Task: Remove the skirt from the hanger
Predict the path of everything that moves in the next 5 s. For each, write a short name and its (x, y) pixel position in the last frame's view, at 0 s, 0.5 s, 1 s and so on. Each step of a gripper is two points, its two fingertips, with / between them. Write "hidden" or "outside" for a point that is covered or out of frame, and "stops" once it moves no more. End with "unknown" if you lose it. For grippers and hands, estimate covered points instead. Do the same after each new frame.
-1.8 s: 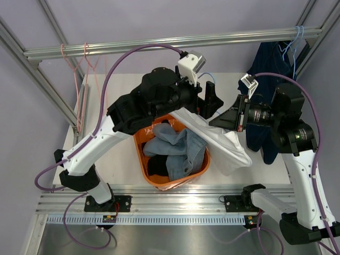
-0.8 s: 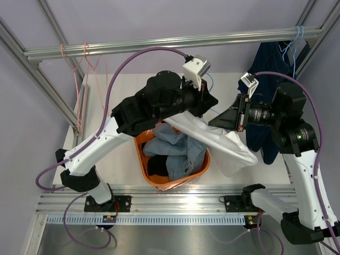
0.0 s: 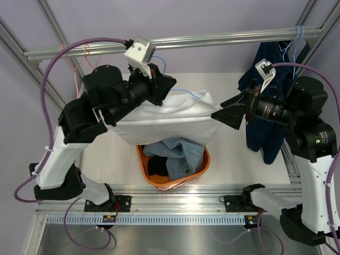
white skirt: (162, 117) (155, 122) (156, 123) (157, 124) (157, 124) (163, 128) (194, 119) (202, 119) (195, 124) (192, 127) (196, 133)
light blue wire hanger: (161, 99) (155, 99) (157, 100) (158, 100) (157, 101) (154, 110) (193, 100) (197, 102) (184, 110) (176, 112) (178, 116)
robot's left gripper: (173, 79)/(175, 79) (166, 81)/(167, 81) (169, 81)/(171, 82) (170, 83)/(172, 83) (169, 82)/(170, 83) (159, 89)/(161, 90) (114, 100)/(115, 101) (136, 88)/(149, 97) (142, 94)/(161, 110) (117, 104)/(137, 117) (130, 119)/(148, 133)
robot's right gripper: (212, 114)/(220, 105) (207, 99)/(214, 91) (198, 103)/(204, 94) (197, 102)/(199, 100) (200, 100)/(200, 100) (209, 94)/(209, 94) (231, 87)/(231, 87) (218, 102)/(218, 102) (213, 111)/(213, 111) (213, 112)/(213, 112) (218, 104)/(218, 104)

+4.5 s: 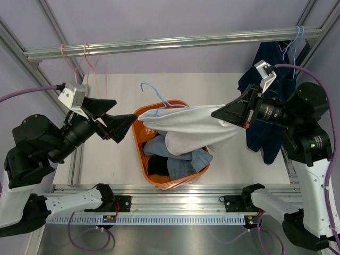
white skirt: (191, 126) (196, 132) (200, 138) (194, 128) (177, 101) (177, 103) (180, 119) (181, 127) (182, 127) stops
light blue wire hanger: (176, 112) (178, 116) (179, 119) (177, 110) (175, 88) (180, 89) (183, 100) (186, 106) (187, 106) (189, 107) (190, 107)
robot's left gripper: (118, 102)/(137, 115) (131, 119)/(149, 134) (130, 117)/(147, 135) (162, 139)/(163, 142) (155, 122)/(156, 123) (164, 132)/(165, 133) (166, 138)/(167, 139) (168, 137)/(168, 138) (171, 135)/(172, 135) (172, 136)/(173, 137) (168, 141)/(169, 142)
robot's right gripper: (213, 112)/(213, 112) (218, 103)/(218, 103) (227, 117)/(227, 117) (230, 120)/(230, 120) (220, 89)/(228, 82) (174, 91)/(191, 80) (176, 88)/(192, 78) (180, 92)/(192, 85) (181, 88)/(192, 82) (177, 88)/(189, 80) (178, 96)/(185, 91)

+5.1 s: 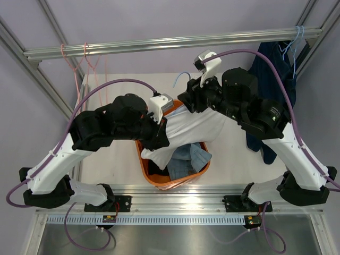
white skirt: (184, 129) (186, 127) (187, 126) (187, 124) (188, 124) (190, 125) (190, 126) (190, 126) (188, 127) (191, 126) (193, 123)
light blue wire hanger: (191, 108) (193, 107) (196, 105) (202, 102) (203, 102) (202, 102) (201, 103) (200, 103) (200, 103) (203, 102) (207, 104)
robot's left gripper: (168, 142)/(169, 142) (163, 131)/(178, 146) (143, 136)/(159, 150) (145, 135)/(161, 148) (146, 128)/(159, 142) (131, 104)/(146, 123) (166, 117)/(178, 140) (162, 115)/(175, 138) (168, 120)/(169, 121) (162, 119)/(162, 119) (149, 115)/(149, 116)
robot's right gripper: (179, 96)/(186, 91) (183, 94)/(184, 93) (190, 84)/(192, 83) (195, 83)/(198, 82) (199, 82)/(201, 81) (196, 86)/(199, 85) (192, 87)/(195, 86) (192, 88)/(194, 86) (191, 88)/(194, 87) (196, 86)/(199, 85) (205, 91)/(208, 90)

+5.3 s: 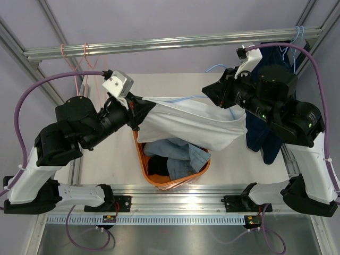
white skirt: (192, 121) (193, 121) (194, 123) (192, 124) (172, 122) (153, 122) (152, 127) (154, 127) (156, 126) stops
light blue wire hanger: (208, 105) (211, 104) (211, 107) (207, 109) (189, 110) (174, 112) (173, 109) (174, 112) (174, 108) (175, 105) (176, 106)
robot's left gripper: (153, 101)/(154, 101) (157, 99)/(158, 99) (139, 100)/(140, 100) (137, 97)/(138, 97) (118, 99)/(119, 99) (138, 106)/(138, 106) (134, 107)/(134, 108) (136, 106)/(136, 106) (137, 103)/(138, 103) (139, 102)/(139, 102) (140, 101)/(140, 101)
robot's right gripper: (206, 89)/(208, 88) (206, 86)/(209, 85) (208, 89)/(210, 88) (215, 93)/(217, 92) (263, 98)/(263, 98) (198, 102)/(218, 93) (187, 88)/(203, 85) (180, 80)/(198, 81) (192, 83)/(210, 85) (178, 85)/(198, 89) (174, 90)/(193, 93)

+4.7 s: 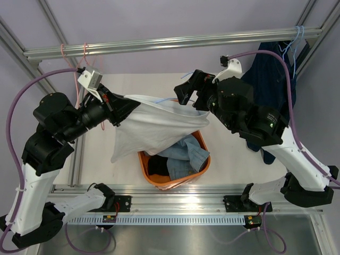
white skirt: (157, 123) (156, 124) (163, 125) (172, 126) (178, 124) (179, 125) (179, 121) (174, 121) (167, 122) (125, 133) (146, 127)
light blue wire hanger: (175, 105) (176, 106) (183, 106) (192, 105) (200, 99) (199, 98) (199, 96) (200, 97) (200, 98) (252, 103) (247, 105)
robot's left gripper: (139, 100)/(139, 100) (140, 101)/(140, 101) (141, 105)/(142, 106) (142, 113)/(145, 117) (135, 118)/(145, 139) (144, 121)/(153, 137) (157, 129)/(160, 134) (147, 125)/(147, 125) (128, 120)/(128, 120) (124, 117)/(125, 117) (152, 116)/(152, 117)
robot's right gripper: (177, 88)/(198, 92) (176, 93)/(184, 94) (188, 90)/(190, 91) (195, 87)/(197, 87) (203, 79)/(206, 79) (198, 81)/(201, 81) (202, 78)/(205, 78) (201, 79)/(204, 79) (212, 81)/(215, 81) (263, 71)/(265, 71) (240, 70)/(241, 71)

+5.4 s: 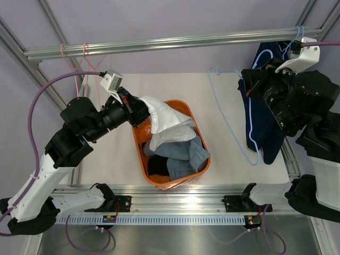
white skirt: (165, 122) (172, 140) stops
light blue wire hanger: (240, 106) (239, 107) (222, 108) (214, 107) (214, 105) (206, 115) (196, 135) (192, 148) (189, 145) (185, 129) (183, 118)
robot's left gripper: (159, 103)/(159, 103) (164, 124)/(181, 132) (185, 100)/(202, 114) (204, 119)/(224, 136) (198, 121)/(221, 136) (199, 129)/(199, 129) (150, 126)/(150, 126) (156, 168)/(156, 168) (152, 176)/(152, 176) (125, 137)/(138, 152) (100, 117)/(123, 120)
robot's right gripper: (245, 70)/(246, 71) (242, 70)/(243, 70) (217, 84)/(217, 84) (221, 81)/(222, 81) (224, 79)/(225, 79) (223, 80)/(225, 81) (212, 119)/(231, 108) (232, 143)/(240, 119) (211, 168)/(214, 147) (198, 145)/(198, 145) (183, 99)/(183, 99)

